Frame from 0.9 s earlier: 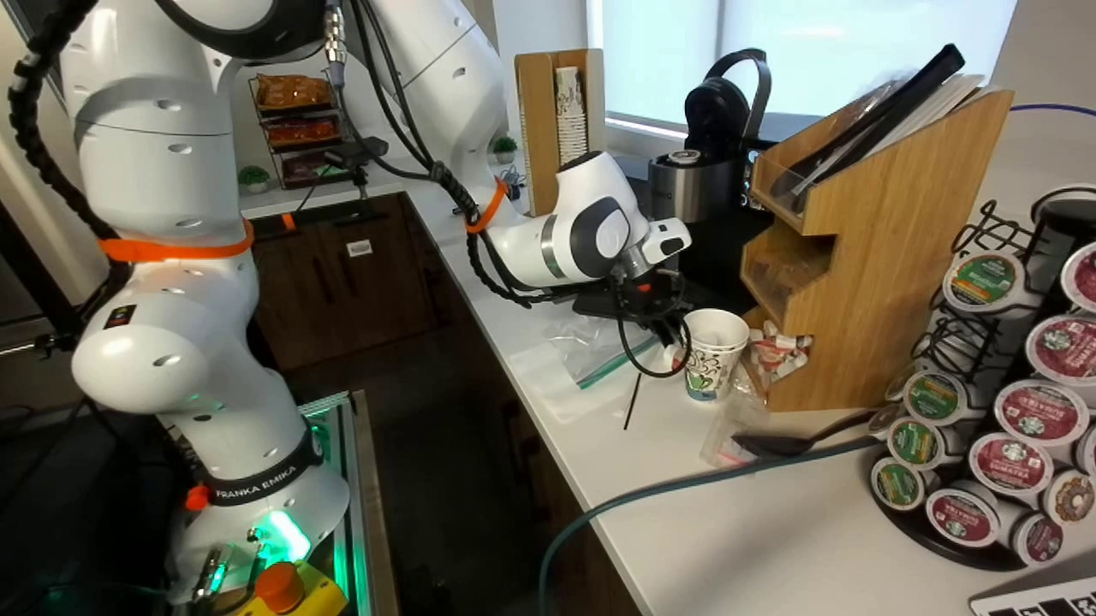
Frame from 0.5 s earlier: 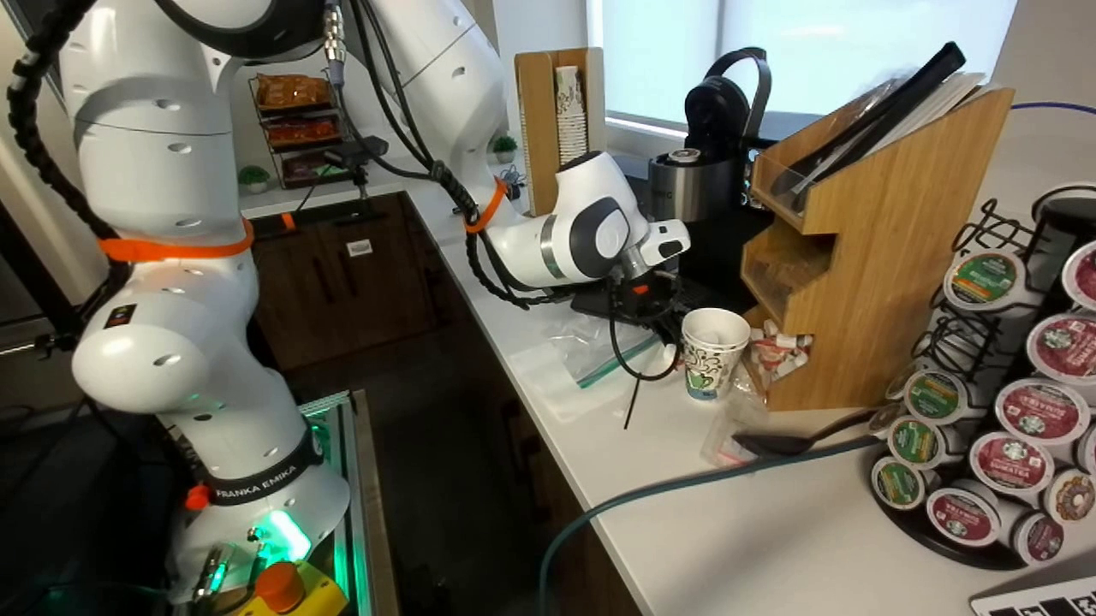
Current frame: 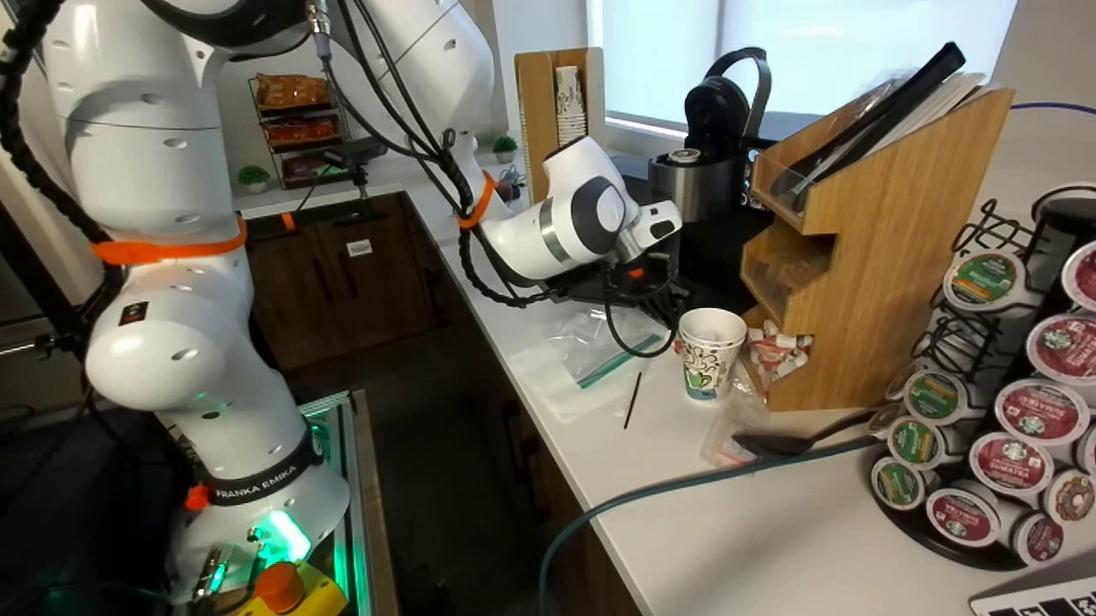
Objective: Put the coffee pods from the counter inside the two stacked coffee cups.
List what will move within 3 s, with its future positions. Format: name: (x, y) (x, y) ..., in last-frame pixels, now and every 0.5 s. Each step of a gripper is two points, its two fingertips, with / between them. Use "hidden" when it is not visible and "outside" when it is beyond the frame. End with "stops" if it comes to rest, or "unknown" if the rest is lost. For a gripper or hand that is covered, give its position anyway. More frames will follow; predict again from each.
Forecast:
small white and red pod: (676, 344) (664, 315) (661, 294) (673, 298) (688, 303) hidden hidden
gripper: (686, 334)/(678, 332) (671, 308)/(663, 309) (669, 284)/(663, 286) (681, 284)/(674, 286) (709, 289)/(700, 292) (727, 278)/(717, 282) (735, 274)/(714, 283)

